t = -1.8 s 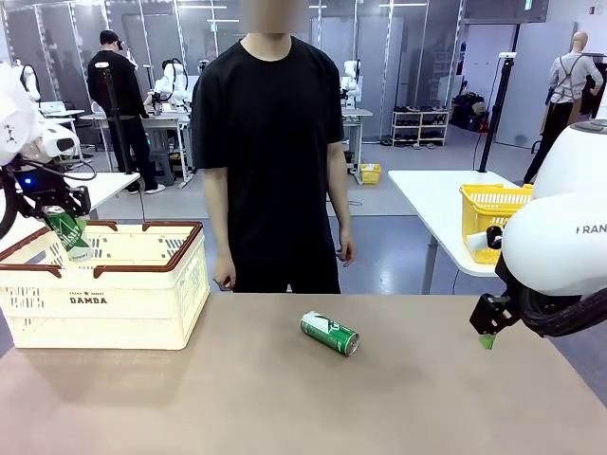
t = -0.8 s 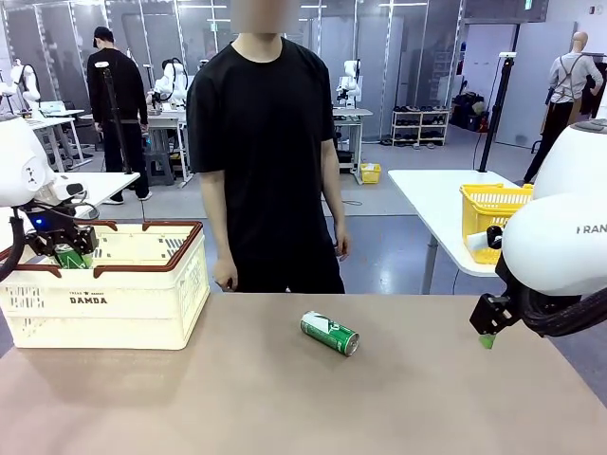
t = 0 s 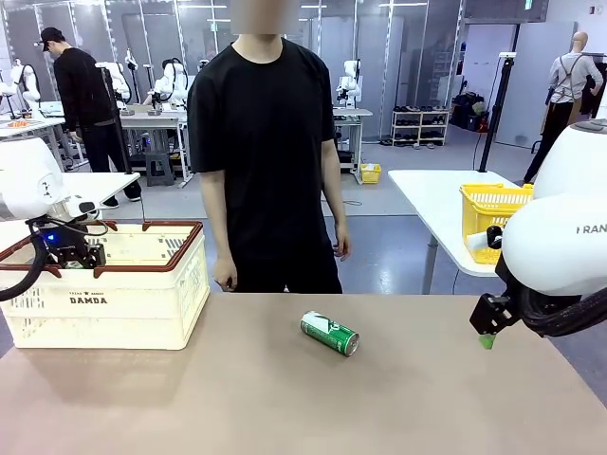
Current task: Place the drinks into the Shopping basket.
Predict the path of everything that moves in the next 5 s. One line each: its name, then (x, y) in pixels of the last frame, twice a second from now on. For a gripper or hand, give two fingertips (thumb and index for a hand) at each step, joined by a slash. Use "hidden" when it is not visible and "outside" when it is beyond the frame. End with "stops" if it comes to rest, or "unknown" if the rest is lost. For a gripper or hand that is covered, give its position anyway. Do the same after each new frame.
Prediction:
blue Pocari Sweat can: hidden hidden hidden hidden hidden hidden hidden hidden (491, 158) (416, 178) (383, 197)
hand on the left: (234, 288)/(227, 290) (234, 288)/(227, 290) (245, 287)/(238, 289) (268, 287)/(262, 289) (292, 286)/(285, 289) (303, 286)/(295, 289) (313, 286)/(305, 289) (302, 285)/(295, 288) (282, 286)/(276, 288) (262, 286)/(255, 289) (244, 287)/(237, 289)
hand on the right: (338, 253)/(341, 261) (337, 253)/(340, 260) (345, 250)/(349, 256) (366, 228)/(371, 235) (387, 206)/(394, 213) (447, 206)/(459, 210) (507, 206)/(525, 208) (506, 192)/(524, 195) (488, 144)/(508, 154) (420, 169)/(434, 190) (394, 187)/(395, 210)
robot's left gripper: (95, 282)/(73, 283) (95, 284)/(74, 285) (101, 278)/(67, 278) (98, 260)/(63, 258) (96, 255)/(61, 252) (96, 257)/(61, 254) (98, 233)/(64, 226) (93, 220)/(65, 206) (55, 273)/(44, 252) (45, 291)/(40, 267) (68, 292)/(72, 265)

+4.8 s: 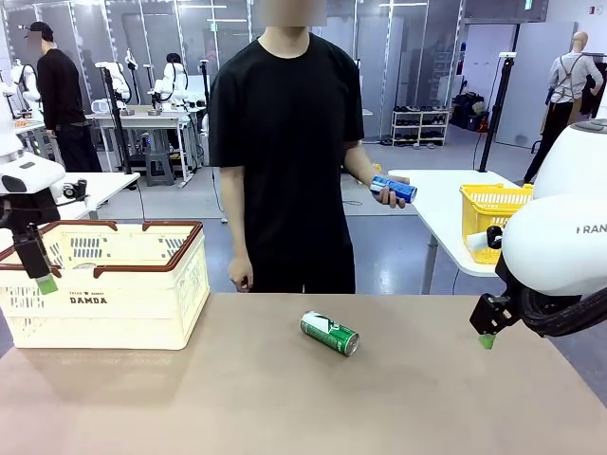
blue Pocari Sweat can: (393, 190) (369, 209) (367, 223) (377, 220) stops
hand on the left: (249, 286)/(242, 289) (236, 287)/(229, 289) (245, 287)/(237, 289) (254, 286)/(248, 289) stops
hand on the right: (408, 180)/(403, 205) (373, 197)/(383, 217) (374, 211)/(377, 230) (386, 207)/(390, 231) (387, 205)/(390, 230) stops
robot's left gripper: (48, 291)/(44, 266) (128, 279)/(142, 251) (214, 280)/(232, 258) (254, 305)/(274, 286) (275, 312)/(298, 293) (284, 309)/(306, 289) (284, 309)/(307, 289) (301, 317)/(325, 297) (316, 331)/(341, 312) (314, 338)/(339, 320) (320, 339)/(338, 327)

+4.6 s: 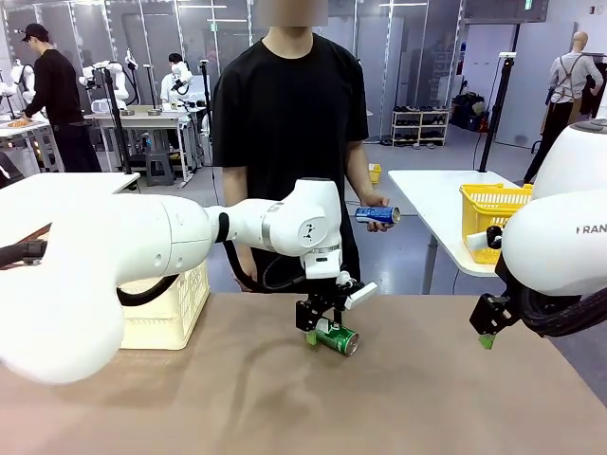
green soda can: (329, 334) (328, 335) (328, 337) (327, 338) (329, 314) (321, 259) (298, 214) (283, 217) (269, 220) (249, 222) (209, 220)
blue Pocari Sweat can: (377, 215) (378, 215) (378, 215) (378, 215) (377, 215) (364, 210) (345, 207) (340, 206) (334, 205) (333, 204) (349, 205)
hand on the left: (254, 287)/(247, 290) (255, 287)/(247, 290) (255, 287)/(247, 290) (255, 287)/(248, 290) (262, 287)/(254, 290) (302, 252)/(296, 262) (336, 202)/(341, 214) (333, 200)/(339, 213) (330, 199)/(337, 212) (330, 197)/(339, 210) (346, 197)/(356, 210)
hand on the right: (387, 202)/(391, 226) (387, 202)/(391, 226) (387, 201)/(391, 226) (387, 201)/(392, 226) (386, 201)/(390, 226) (370, 199)/(378, 222) (357, 194)/(367, 211) (353, 212)/(361, 226) (350, 230)/(356, 240) (350, 244)/(353, 252) (363, 247)/(366, 255)
robot's left gripper: (314, 338)/(340, 321) (322, 340)/(337, 329) (329, 338)/(332, 336) (322, 342)/(337, 331) (325, 319)/(340, 308) (316, 266)/(330, 254) (293, 221)/(305, 208) (259, 221)/(272, 208) (264, 226)/(276, 213) (248, 227)/(258, 215) (190, 201)/(197, 189)

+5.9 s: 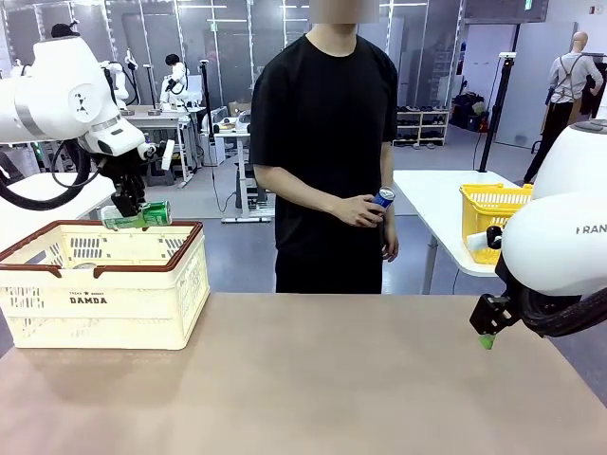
green soda can: (137, 215) (133, 222) (134, 231) (137, 241) (138, 255) (139, 269) (141, 287) (144, 298) (145, 301) stops
blue Pocari Sweat can: (378, 206) (385, 208) (385, 209) (382, 210) (379, 210) (379, 212) (382, 212) (385, 213) stops
hand on the left: (374, 197)/(386, 210) (380, 199)/(390, 212) (380, 201)/(390, 213) (377, 201)/(388, 214) (375, 202)/(385, 214) (374, 203)/(385, 216) (377, 203)/(390, 215) (381, 204)/(392, 216) (382, 204)/(394, 217) stops
robot's left gripper: (140, 225)/(144, 211) (134, 232)/(141, 219) (135, 234)/(143, 220) (136, 248)/(143, 235) (140, 262)/(147, 249) (142, 278)/(149, 265) (138, 293)/(147, 280) (144, 301)/(153, 289) (147, 305)/(156, 293) (146, 309)/(155, 297) (145, 310)/(154, 298)

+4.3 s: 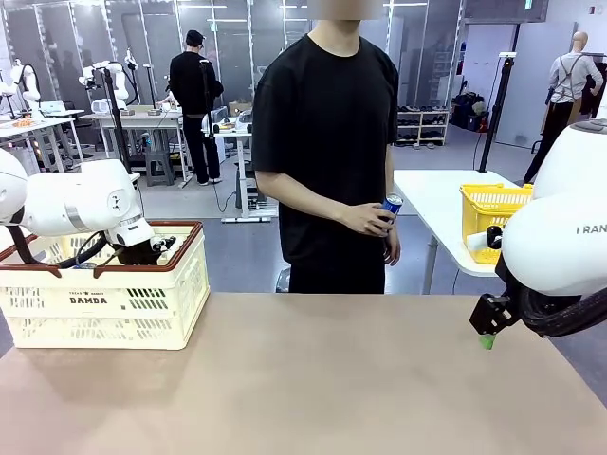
blue Pocari Sweat can: (388, 214) (390, 214) (390, 215) (391, 215) (393, 217) (400, 227) (455, 282) (490, 332) (494, 348) stops
hand on the left: (382, 205)/(395, 217) (384, 205)/(396, 218) (385, 205)/(397, 219) (385, 206)/(398, 219) (387, 207)/(399, 221) (393, 218)/(407, 230) (444, 270)/(455, 283) (476, 321)/(491, 345) (432, 301)/(448, 316) (377, 271)/(391, 275) (347, 261)/(359, 264)
hand on the right: (389, 256)/(391, 264) (390, 256)/(391, 264) (390, 256)/(391, 264) (390, 256)/(391, 264) (390, 256)/(391, 264) (389, 256)/(389, 264) outside outside (381, 241)/(382, 248) (430, 214)/(437, 218) (500, 191)/(515, 191)
robot's left gripper: (147, 307)/(155, 295) (146, 310)/(154, 298) (142, 308)/(154, 292) (141, 301)/(154, 283) (141, 303)/(154, 285) (141, 277)/(154, 258) (135, 251)/(150, 229) (119, 274)/(140, 248) (93, 312)/(118, 277) (85, 324)/(110, 288) (86, 323)/(112, 287)
robot's right gripper: (537, 336)/(487, 345) (537, 336)/(487, 345) (537, 336)/(487, 345) (537, 336)/(487, 345) (537, 336)/(487, 345) (537, 336)/(487, 345) (537, 336)/(487, 345) (537, 336)/(487, 345) (537, 336)/(487, 345) (537, 336)/(487, 345) (542, 314)/(492, 319)

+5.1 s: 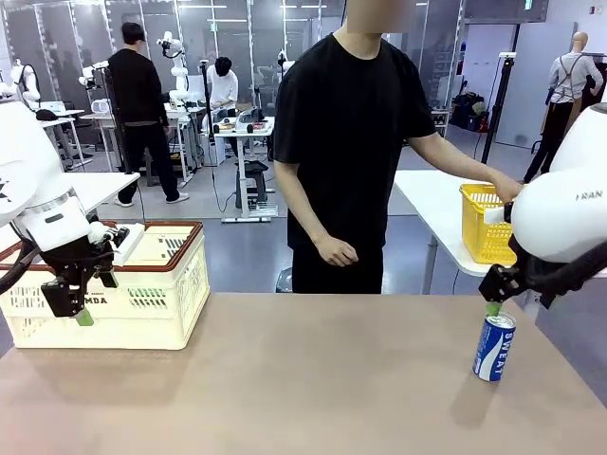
blue Pocari Sweat can: (494, 348) (494, 348) (494, 348) (494, 348) (494, 348) (494, 348) (495, 347) (478, 335) (431, 321) (377, 325) (348, 335)
blue Pocari Sweat can: hidden (513, 176) (423, 184) (343, 191) (325, 198) (317, 201) (317, 200) (317, 200) (312, 201) stops
hand on the left: (345, 259)/(358, 261) (347, 244)/(358, 246) (345, 213)/(357, 220) (337, 190)/(349, 200) (319, 194)/(330, 204) (311, 196)/(322, 206) (311, 196)/(323, 206) (310, 195)/(322, 204) (305, 196)/(317, 204) stops
hand on the right: (506, 202)/(522, 203) (505, 177)/(530, 162) (419, 175)/(439, 177) (342, 173)/(359, 190) (338, 232)/(347, 244) (336, 255)/(340, 264) (335, 252)/(338, 261) (333, 252)/(337, 260) (332, 253)/(336, 262) (331, 254)/(335, 263) outside
robot's right gripper: (542, 306)/(493, 311) (535, 296)/(489, 301) (534, 306)/(489, 310) (527, 323)/(483, 326) (520, 332)/(478, 335) (514, 334)/(480, 337) (504, 337)/(488, 338) (498, 325)/(472, 327) (436, 302)/(412, 309) (385, 303)/(362, 315) (350, 319)/(330, 333)

